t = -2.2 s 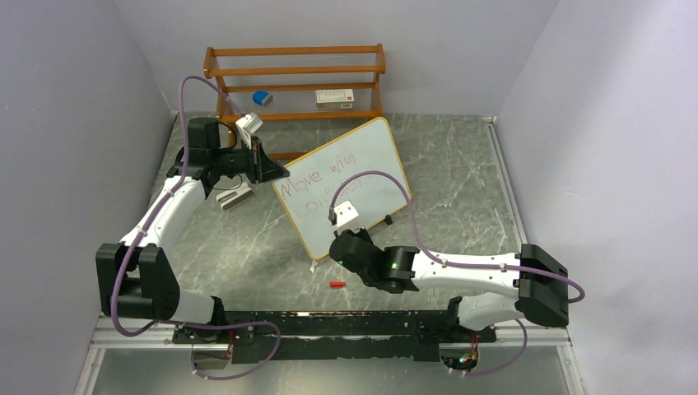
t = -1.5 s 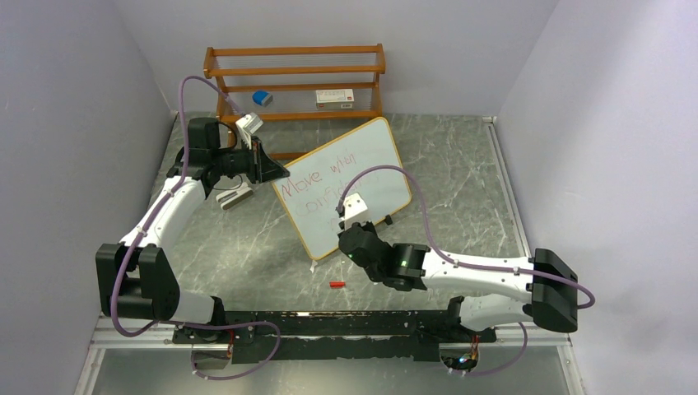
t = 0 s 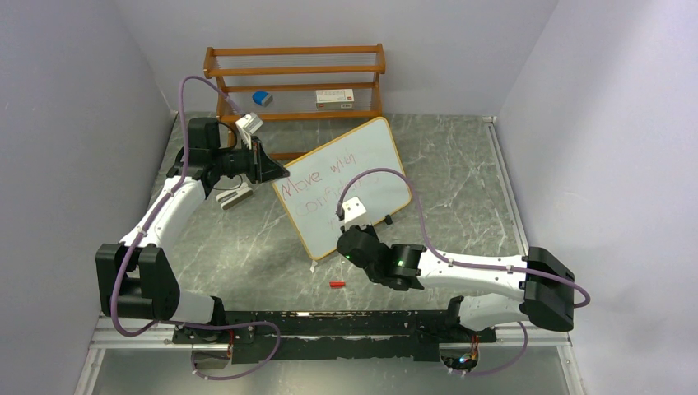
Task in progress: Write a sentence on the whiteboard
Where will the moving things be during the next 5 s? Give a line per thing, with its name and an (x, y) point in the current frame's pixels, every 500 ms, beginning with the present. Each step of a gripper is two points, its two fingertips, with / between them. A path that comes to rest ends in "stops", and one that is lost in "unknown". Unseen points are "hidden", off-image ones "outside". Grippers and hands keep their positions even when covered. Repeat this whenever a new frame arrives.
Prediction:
white marker pen: (341, 229) (341, 227) (341, 224) (339, 224) (339, 225) (343, 222) (347, 219) (349, 219) (352, 219) stops
robot's right gripper: (353, 235)/(356, 233) (355, 231)/(358, 229) (351, 226)/(354, 224) (348, 227)/(351, 225) (345, 231)/(348, 229) (358, 223)/(361, 221) (355, 221)/(358, 220) (363, 230)/(366, 229) (364, 227)/(367, 225) (362, 216)/(364, 215) (363, 218)/(366, 217)

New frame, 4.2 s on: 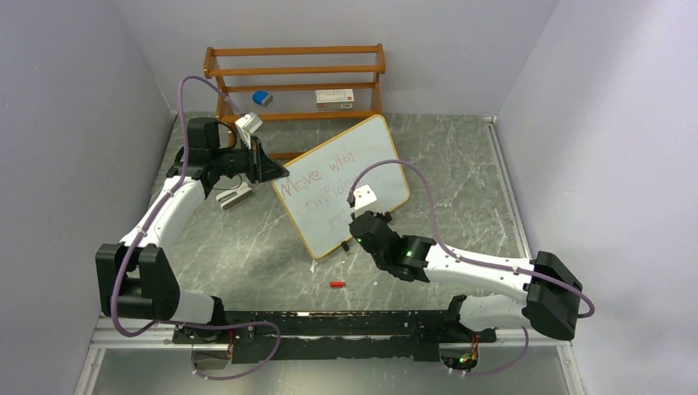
white marker pen: (352, 218) (352, 215) (357, 218) (357, 218) (358, 215) (359, 210) (360, 206) (371, 211) (376, 211) (382, 211) (388, 210)
robot's right gripper: (363, 221)/(366, 220) (362, 216)/(364, 215) (367, 223)/(369, 222) (367, 224)/(370, 222) (370, 222)/(373, 221) (368, 214)/(371, 213) (367, 209)/(370, 207) (376, 214)/(379, 213) (378, 216)/(381, 215) (377, 214)/(380, 213) (388, 212)/(391, 211)

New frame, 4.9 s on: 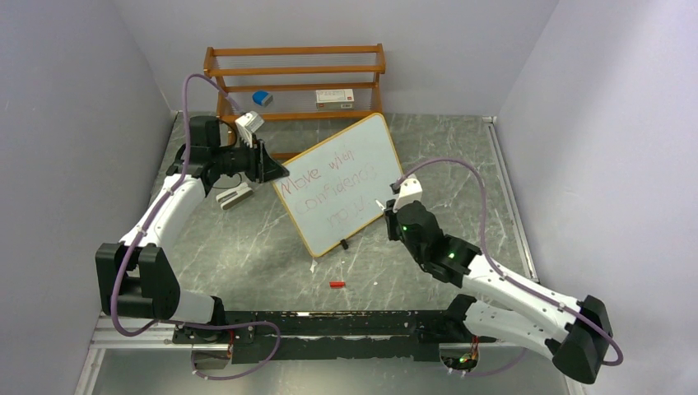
white marker pen: (387, 211) (397, 207) (404, 208) (406, 206) (408, 204) (413, 203) (417, 202) (418, 202) (408, 206) (388, 208) (364, 212)
red marker cap: (337, 285) (337, 285) (337, 285) (337, 285) (337, 285) (337, 285) hidden hidden hidden hidden (322, 216)
robot's left gripper: (283, 168)/(288, 172) (257, 150)/(276, 160) (285, 186)/(305, 203) (324, 256)/(335, 277) (336, 264)/(342, 277) (334, 274)/(337, 285) (336, 282)/(338, 292) (335, 284)/(336, 286) (332, 267)/(332, 270) (322, 222)/(323, 225) (319, 213)/(320, 215)
robot's right gripper: (386, 212)/(389, 211) (398, 209)/(401, 208) (405, 210)/(408, 209) (407, 209)/(410, 208) (410, 208)/(414, 208) (414, 207)/(417, 207) (419, 206)/(422, 205) (420, 206)/(423, 205) (412, 209)/(415, 208) (396, 212)/(399, 211) (372, 218)/(374, 216)

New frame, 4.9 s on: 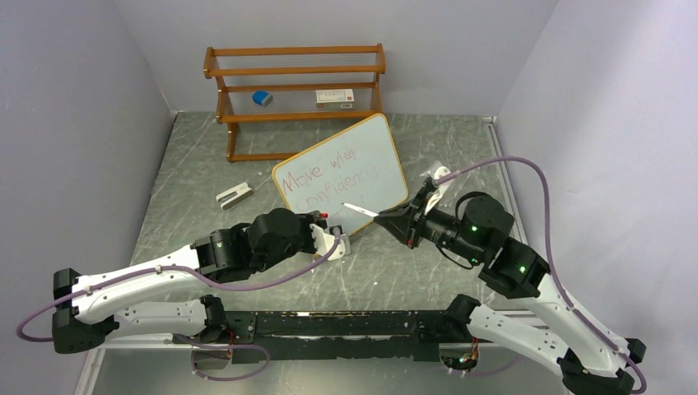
white marker pen: (365, 212) (356, 218) (352, 220) (352, 220) (350, 221) (346, 220) (347, 214) (352, 205) (353, 199) (352, 203) (349, 205)
red marker cap: (322, 216) (325, 214) (326, 214) (327, 215) (328, 216) (327, 212) hidden hidden (338, 187) (337, 190) (334, 192)
robot's left gripper: (319, 213)/(319, 216) (324, 211)/(325, 214) (324, 212)/(324, 214) (324, 213)/(324, 215) (326, 214)/(326, 217) (327, 216)/(327, 218) (333, 199)/(331, 220) (304, 164)/(339, 188) (307, 182)/(336, 179) (319, 185)/(340, 172) (327, 188)/(336, 180)
robot's right gripper: (376, 216)/(377, 213) (365, 222)/(366, 220) (364, 223)/(366, 221) (364, 222)/(366, 220) (361, 224)/(362, 222) (354, 224)/(356, 222) (356, 217)/(358, 215) (360, 210)/(362, 207) (360, 204)/(362, 201) (355, 207)/(357, 204) (353, 208)/(355, 206)

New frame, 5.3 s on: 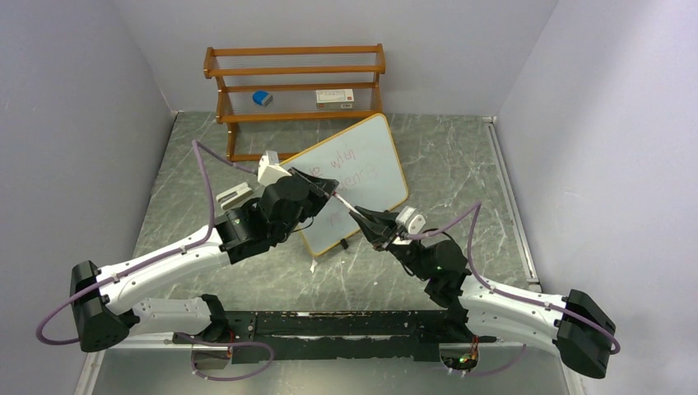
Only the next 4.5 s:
white marker pen: (348, 205) (347, 204) (340, 200) (363, 195) (408, 194) hidden hidden (425, 232) stops
red marker cap: (332, 192) (332, 190) (326, 187) (354, 181) (405, 180) hidden hidden (430, 215) stops
robot's left gripper: (333, 183)/(336, 180) (336, 184)/(338, 181) (346, 194)/(348, 192) (328, 207)/(343, 198) (262, 171)/(295, 162) (227, 166)/(261, 157) (188, 186)/(225, 179) (179, 199)/(218, 194) (151, 206)/(191, 199) (143, 212)/(182, 202)
robot's right gripper: (352, 209)/(354, 206) (351, 207)/(353, 205) (348, 203)/(351, 201) (362, 194)/(365, 193) (411, 199)/(414, 199) (430, 217)/(433, 218) (425, 226)/(431, 230) (426, 202)/(454, 218) (459, 188)/(494, 201) (464, 194)/(500, 205)

